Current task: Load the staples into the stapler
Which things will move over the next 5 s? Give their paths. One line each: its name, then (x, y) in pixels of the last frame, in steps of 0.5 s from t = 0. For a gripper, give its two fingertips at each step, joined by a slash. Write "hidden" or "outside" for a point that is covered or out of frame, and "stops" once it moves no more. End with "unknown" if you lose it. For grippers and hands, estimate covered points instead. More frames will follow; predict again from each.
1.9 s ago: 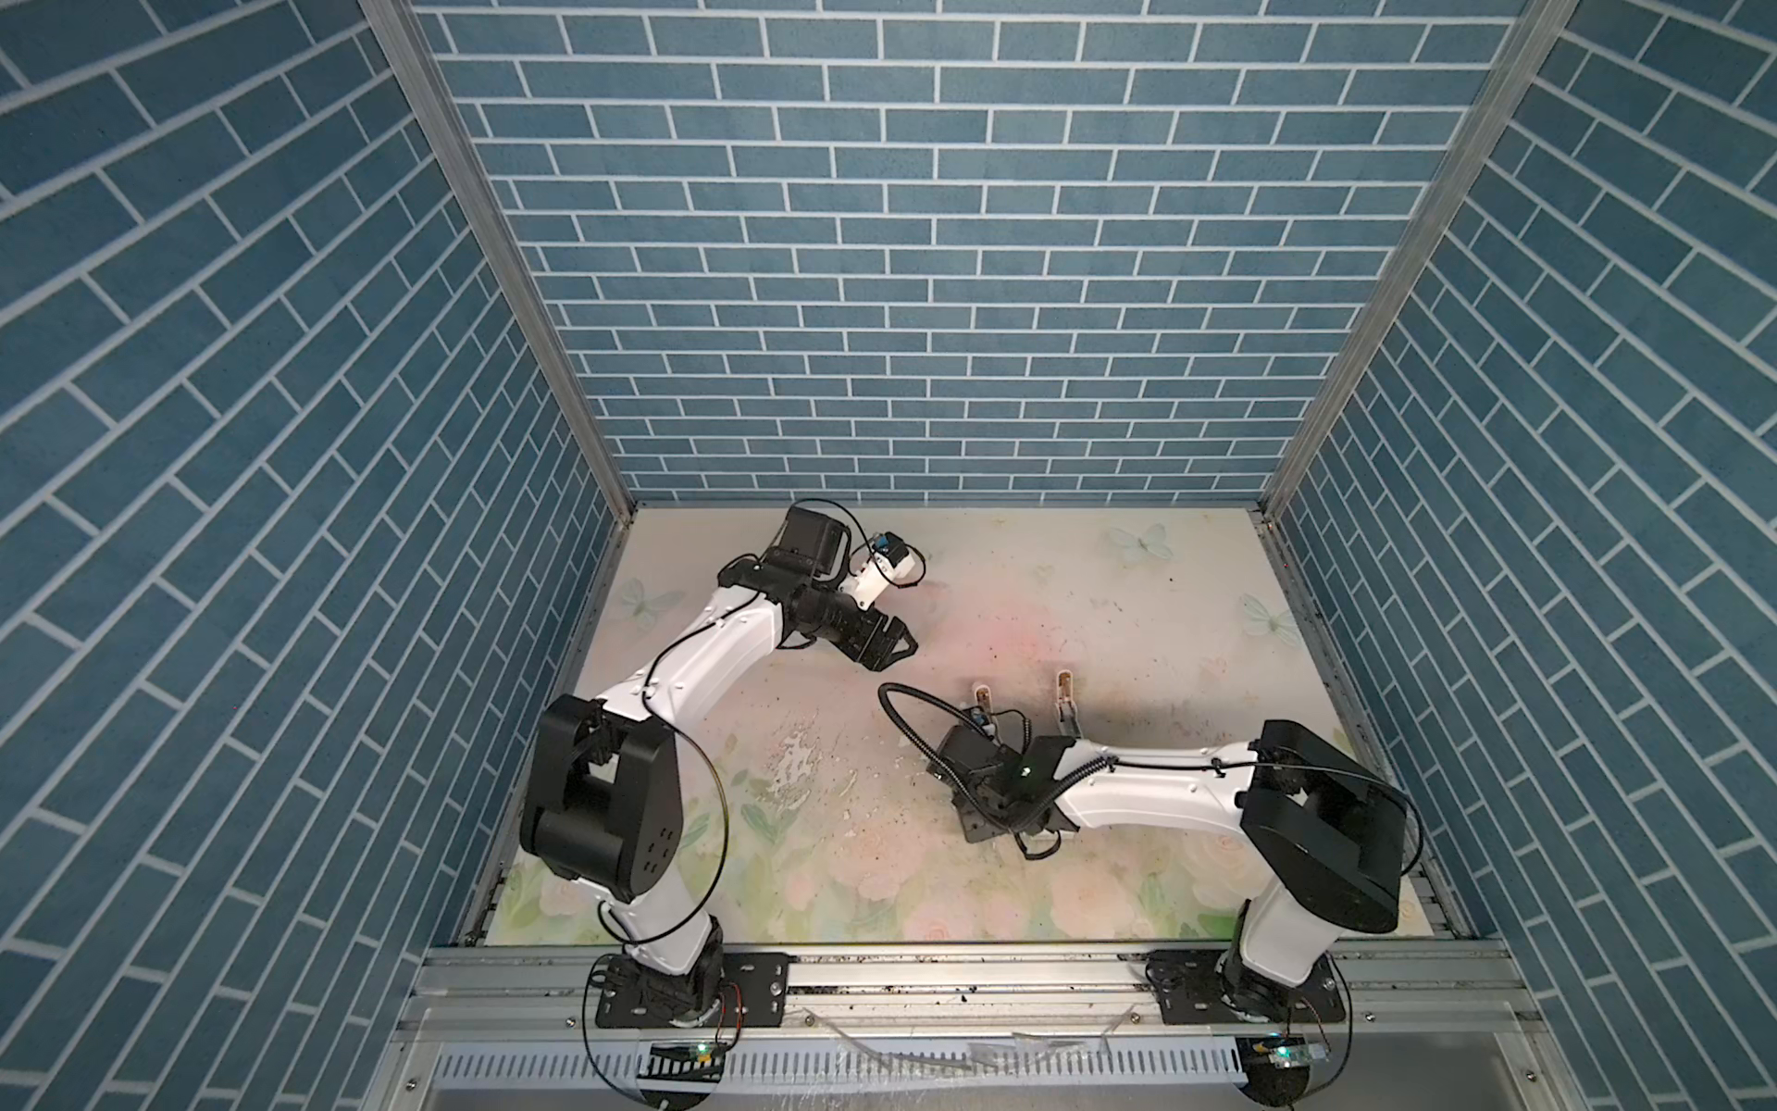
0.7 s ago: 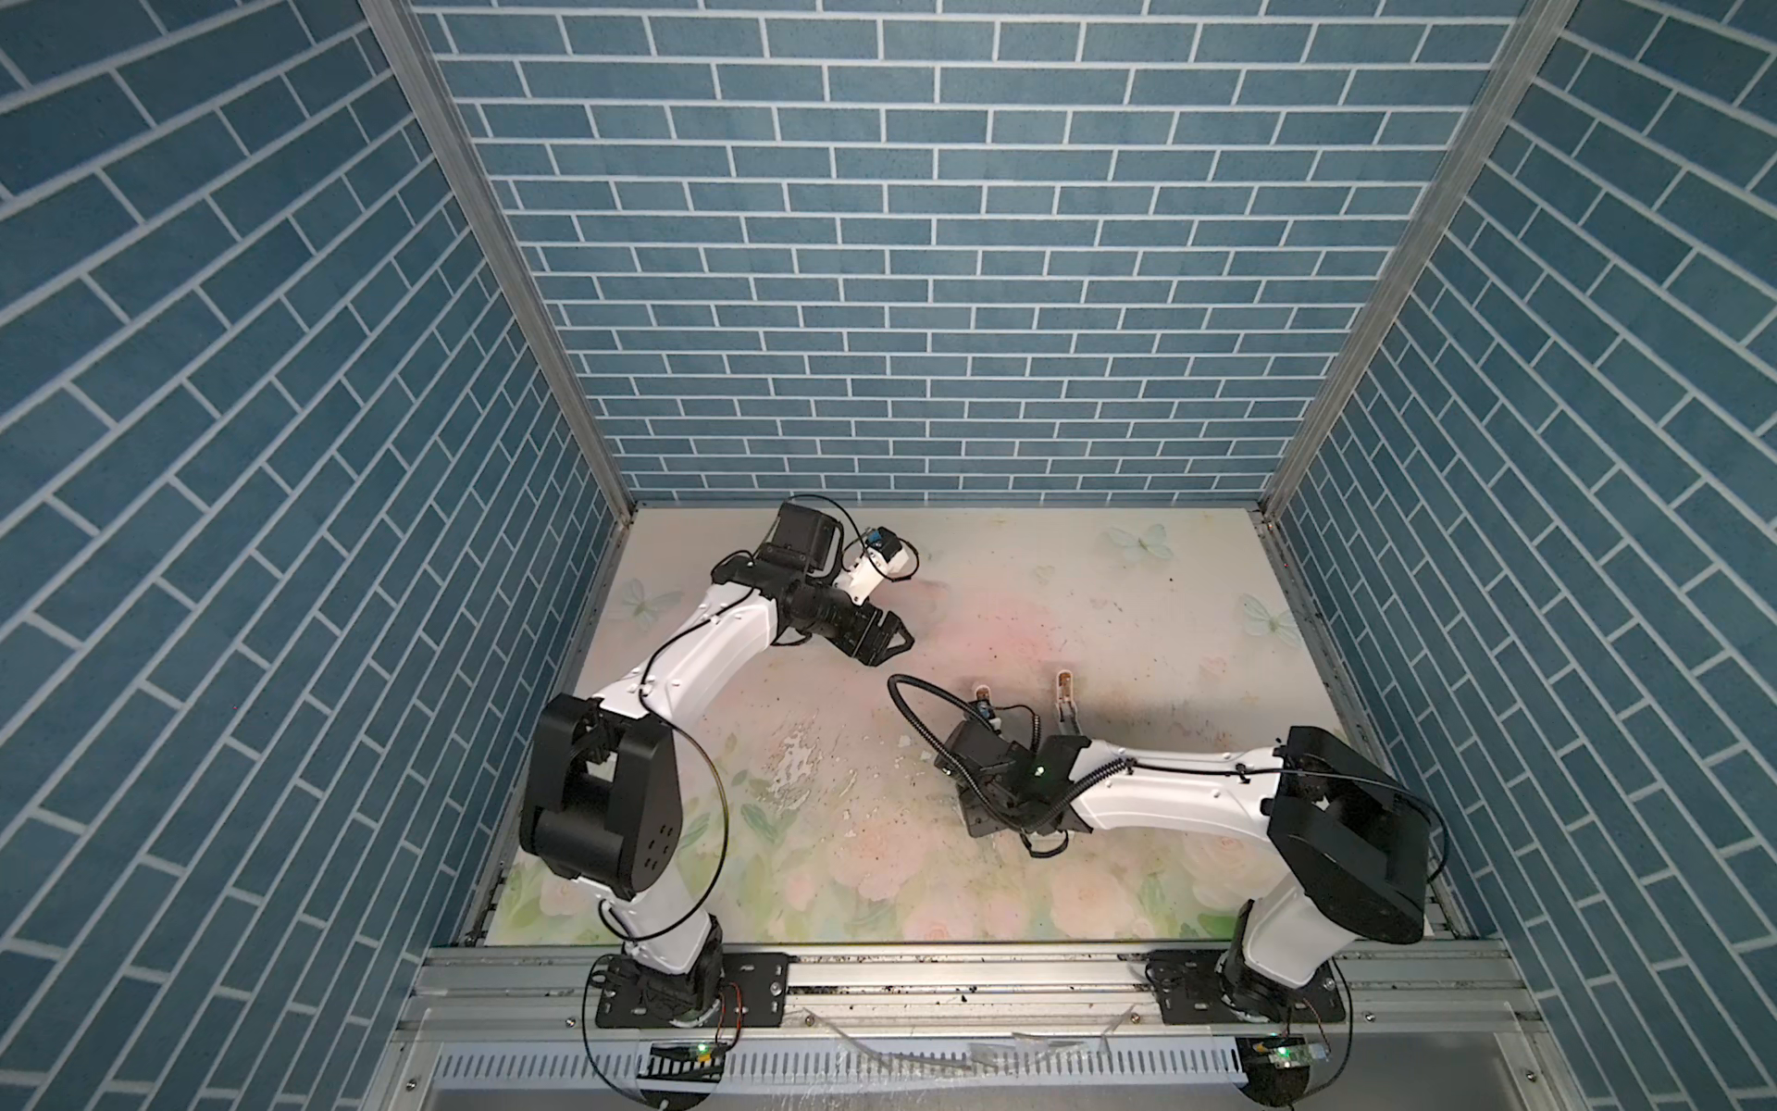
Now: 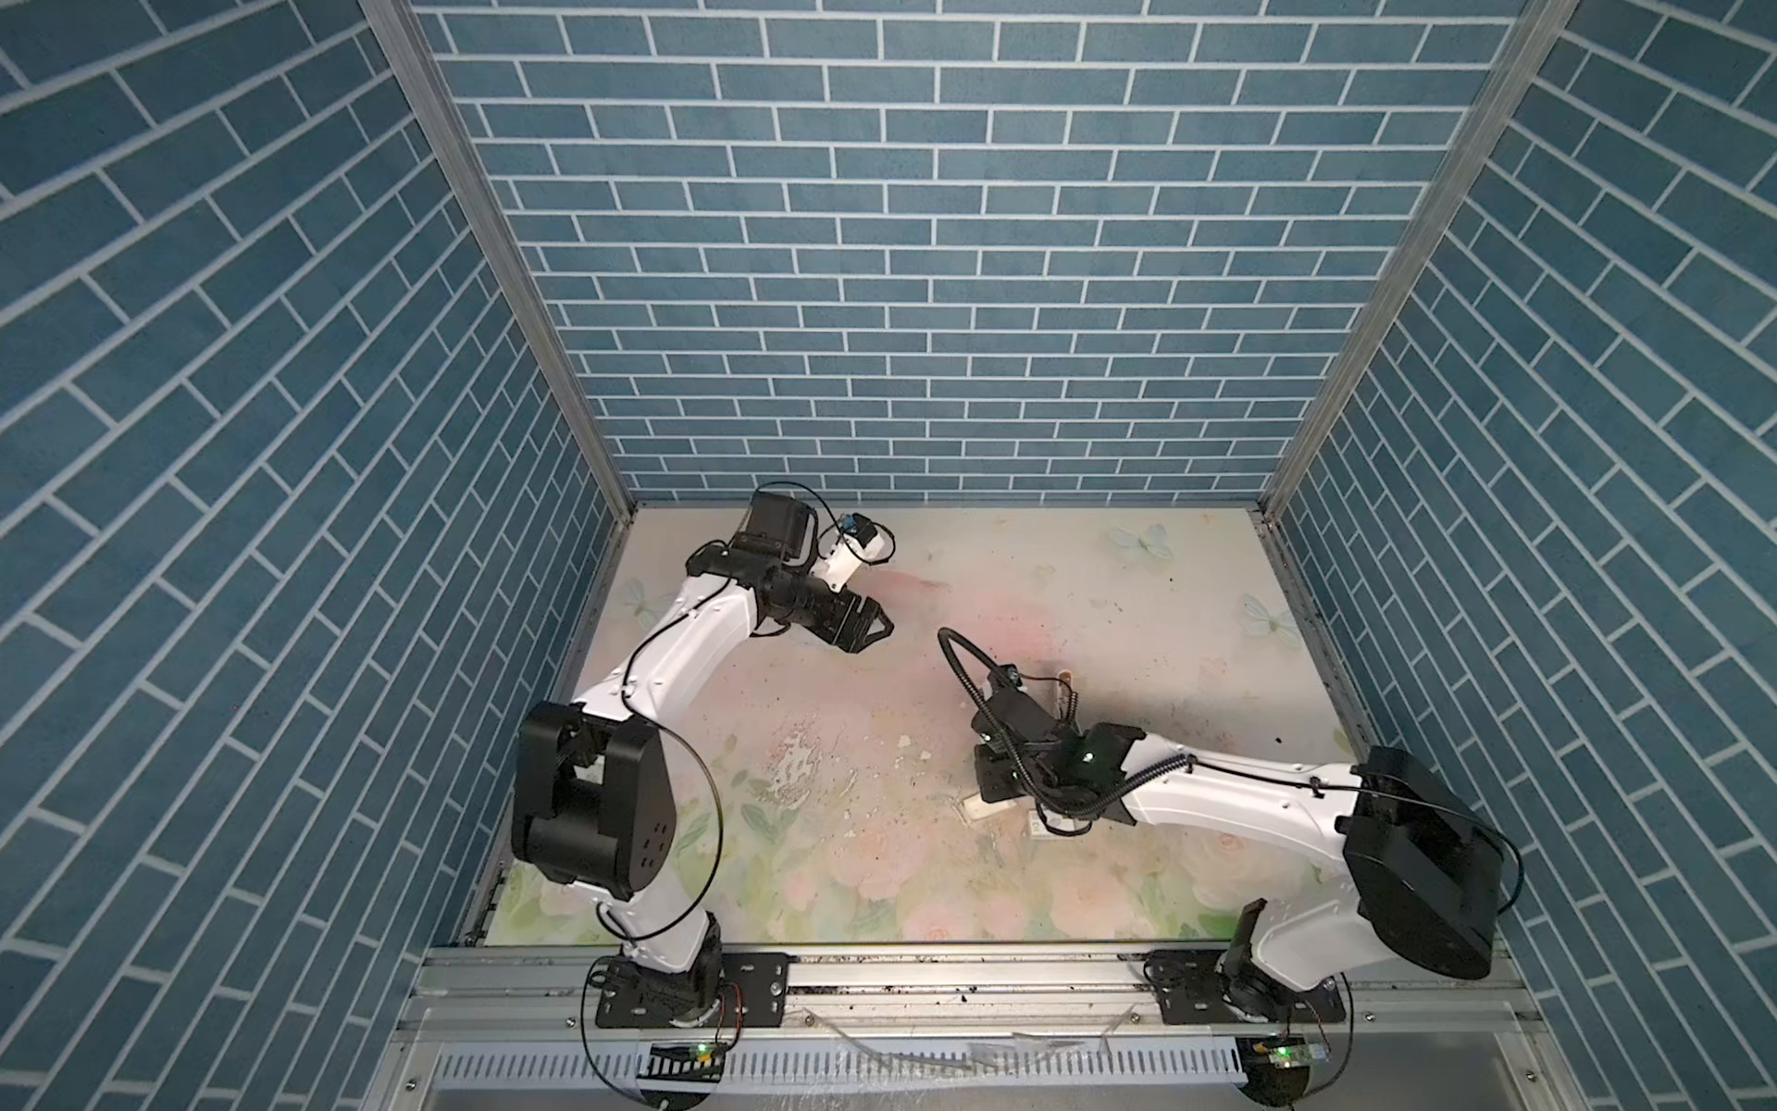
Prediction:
robot's right gripper: (985, 758)/(992, 757) (1034, 729)/(1041, 728) (1067, 721)/(1073, 721) stops

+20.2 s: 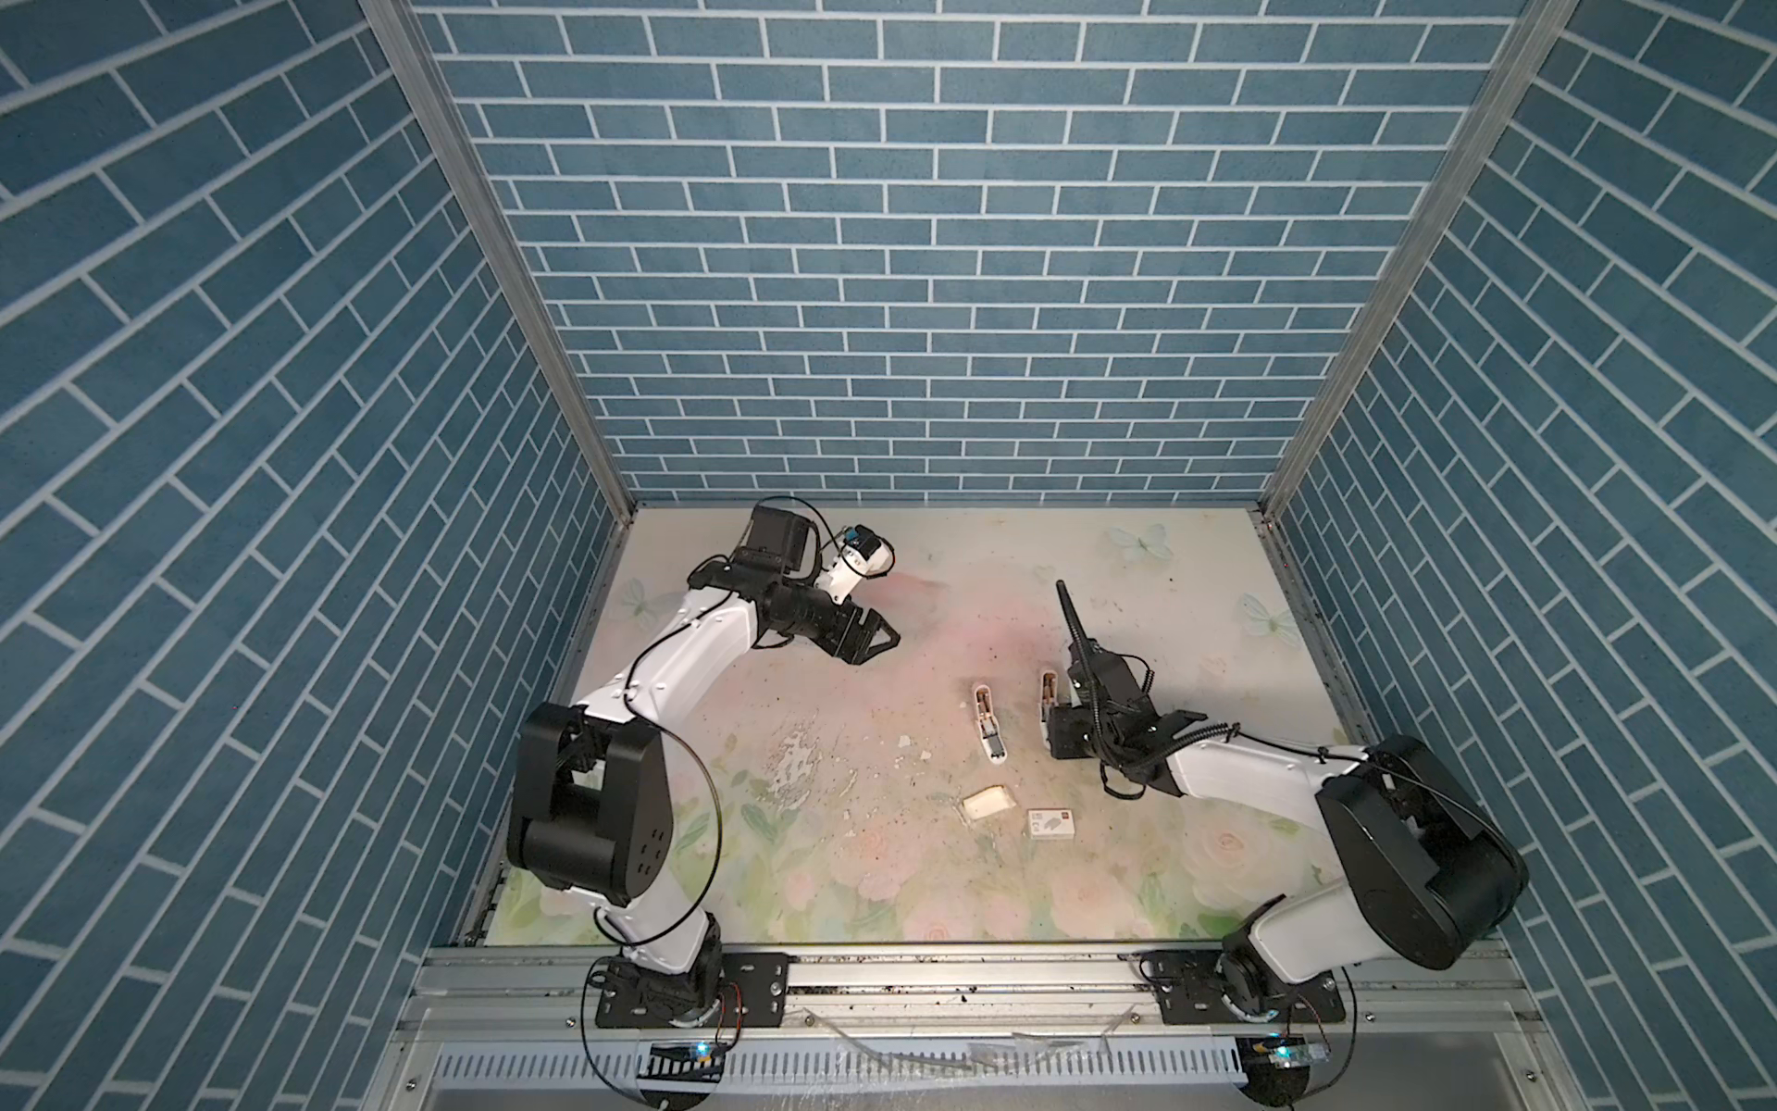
robot's left gripper: (861, 615)/(896, 640) (861, 615)/(896, 640) (861, 615)/(896, 640) (861, 616)/(896, 640) (861, 615)/(897, 640) (861, 615)/(897, 640) (861, 616)/(896, 640) (852, 618)/(886, 646) (835, 624)/(869, 654) (835, 635)/(867, 665) (819, 636)/(852, 662)
robot's right gripper: (1055, 722)/(1062, 722) (1055, 710)/(1063, 710) (1053, 707)/(1061, 707) (1053, 709)/(1061, 709) (1053, 711)/(1061, 711) (1054, 719)/(1062, 718) (1055, 709)/(1065, 709) (1004, 720)/(1029, 714) (985, 746)/(1011, 738) (977, 746)/(1002, 736) (962, 736)/(976, 728)

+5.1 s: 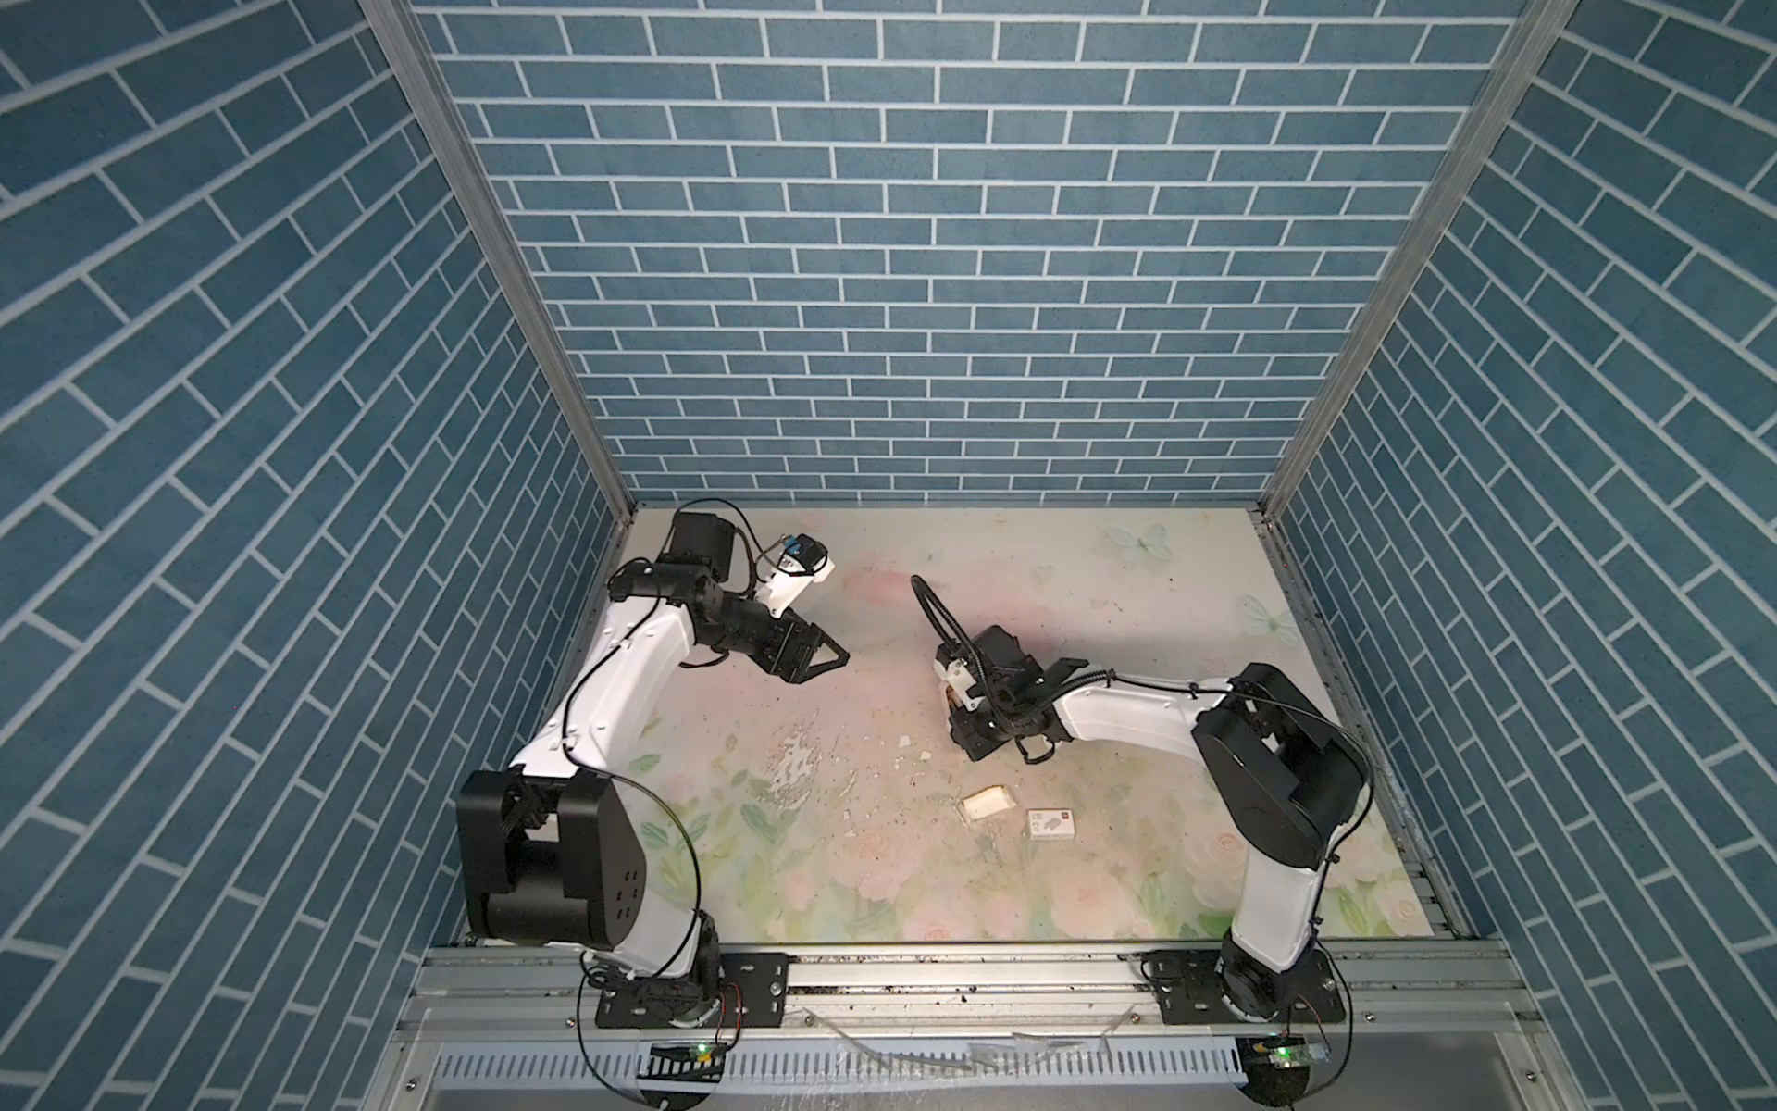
pink mini stapler: (955, 714) (916, 723) stops
robot's left gripper: (812, 634)/(846, 659) (807, 641)/(840, 667) (811, 631)/(843, 656) (823, 624)/(854, 649) (832, 656)/(861, 682) (849, 682)/(872, 718) (876, 706)/(888, 745) (888, 707)/(896, 741) (894, 714)/(899, 740) stops
robot's right gripper: (953, 738)/(966, 729) (920, 754)/(939, 736) (933, 751)/(946, 742) (917, 782)/(925, 779) (923, 761)/(932, 759) (941, 765)/(950, 763) (979, 738)/(988, 738) (973, 732)/(982, 733) stops

